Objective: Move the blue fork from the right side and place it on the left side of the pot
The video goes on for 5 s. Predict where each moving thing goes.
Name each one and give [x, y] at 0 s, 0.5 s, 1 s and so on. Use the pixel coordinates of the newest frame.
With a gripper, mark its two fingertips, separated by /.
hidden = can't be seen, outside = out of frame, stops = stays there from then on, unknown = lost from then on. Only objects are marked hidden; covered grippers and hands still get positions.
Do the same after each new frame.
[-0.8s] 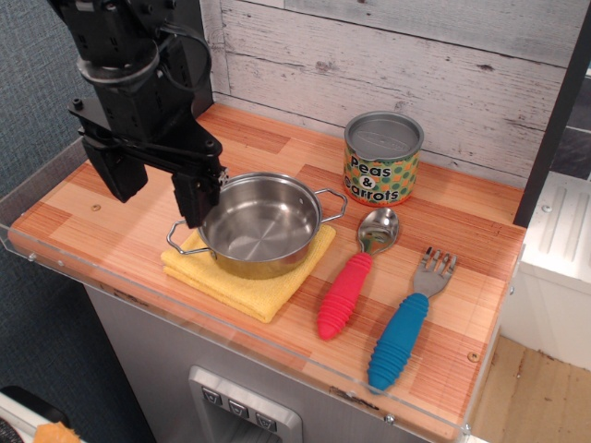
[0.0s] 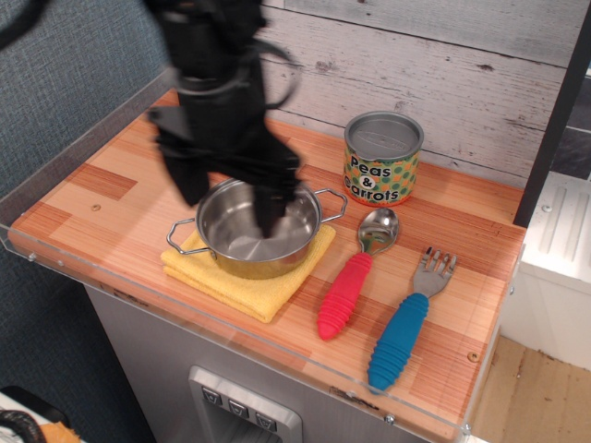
blue-handled fork: [410, 319] [410, 319] [410, 319] [410, 319] [414, 321] [412, 326] [381, 294] [284, 247] [206, 197] [175, 171] [184, 164]
black robot gripper: [193, 202]/[266, 234] [300, 230]/[374, 263] [374, 263]/[446, 298] [392, 286]/[463, 324] [407, 302]/[452, 326] [409, 310]/[440, 328] [381, 275]/[410, 291] [285, 229]/[315, 242] [207, 180]/[236, 193] [176, 156]/[203, 168] [187, 152]/[211, 163]

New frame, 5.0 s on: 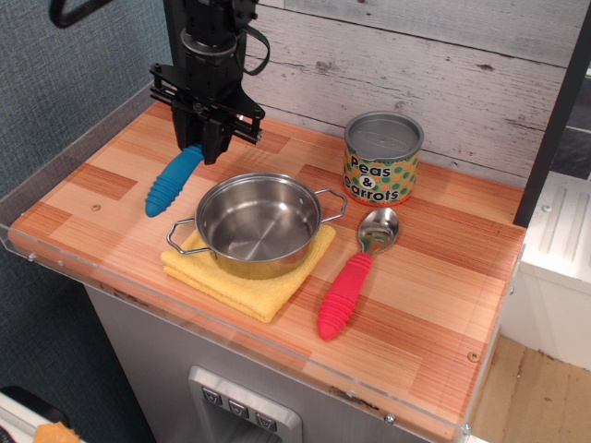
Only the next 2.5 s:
blue-handled fork: [184, 164] [191, 176] [188, 181] [187, 186] [188, 190] [188, 192]
black robot gripper: [187, 152]/[211, 163] [194, 165]/[217, 176] [191, 170]/[214, 181] [189, 175]/[213, 187] [189, 179]/[214, 191] [189, 181]/[215, 193]

